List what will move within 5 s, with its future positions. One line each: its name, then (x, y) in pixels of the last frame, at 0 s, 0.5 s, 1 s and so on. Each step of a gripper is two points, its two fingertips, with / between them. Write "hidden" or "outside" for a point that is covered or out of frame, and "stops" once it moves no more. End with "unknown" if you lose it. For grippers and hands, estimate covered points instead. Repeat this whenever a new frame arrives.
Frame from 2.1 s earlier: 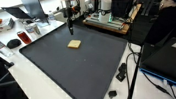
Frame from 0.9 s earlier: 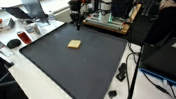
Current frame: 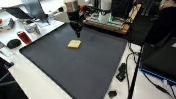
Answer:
gripper: (77, 35)/(79, 35) (75, 40)/(76, 41) (73, 41)/(74, 43) (73, 42)/(74, 43) (74, 43)/(75, 45) stops

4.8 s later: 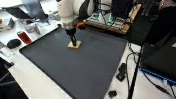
gripper: (74, 44)/(75, 45) (74, 44)/(75, 45) (74, 44)/(75, 45) (74, 44)/(75, 45) (74, 44)/(75, 45) (73, 43)/(74, 45) (72, 41)/(73, 43) (72, 39)/(72, 41) (71, 38)/(72, 39) stops

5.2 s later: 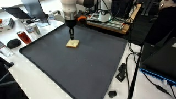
gripper: (72, 37)/(72, 38) (72, 38)/(72, 39) (72, 38)/(72, 40) (73, 38)/(73, 40) (73, 40)/(73, 43) (69, 43)/(69, 45) (66, 43)/(67, 46) (64, 44)/(66, 46) (61, 45)/(63, 46) (61, 45)/(63, 46) (62, 45)/(64, 45)

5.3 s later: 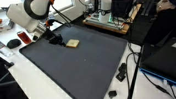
gripper: (63, 45)/(64, 44) (60, 44)/(61, 43) (58, 43)/(59, 42) (60, 40)/(61, 39) (64, 38)/(65, 37) (67, 37)/(68, 37) (68, 37)/(68, 37) (69, 34)/(69, 34) (70, 31)/(71, 32) (76, 33)/(77, 33) (74, 32)/(75, 33)

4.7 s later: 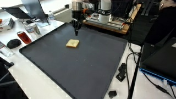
gripper: (76, 33)/(77, 34) (74, 30)/(75, 32) (79, 28)/(81, 29) (77, 31)/(79, 32) (75, 35)/(76, 37) (72, 36)/(73, 38) (70, 38)/(71, 39) (71, 38)/(72, 40) (72, 39)/(72, 40) (73, 41)/(73, 42) (73, 41)/(73, 42)

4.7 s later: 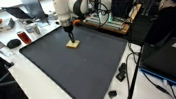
gripper: (73, 41)/(73, 42) (73, 41)/(73, 42) (73, 41)/(73, 42) (73, 41)/(74, 43) (74, 42)/(74, 43) (74, 42)/(74, 43) (74, 42)/(74, 43) (73, 40)/(73, 41) (72, 38)/(73, 39) (72, 37)/(72, 38) (71, 35)/(72, 36)

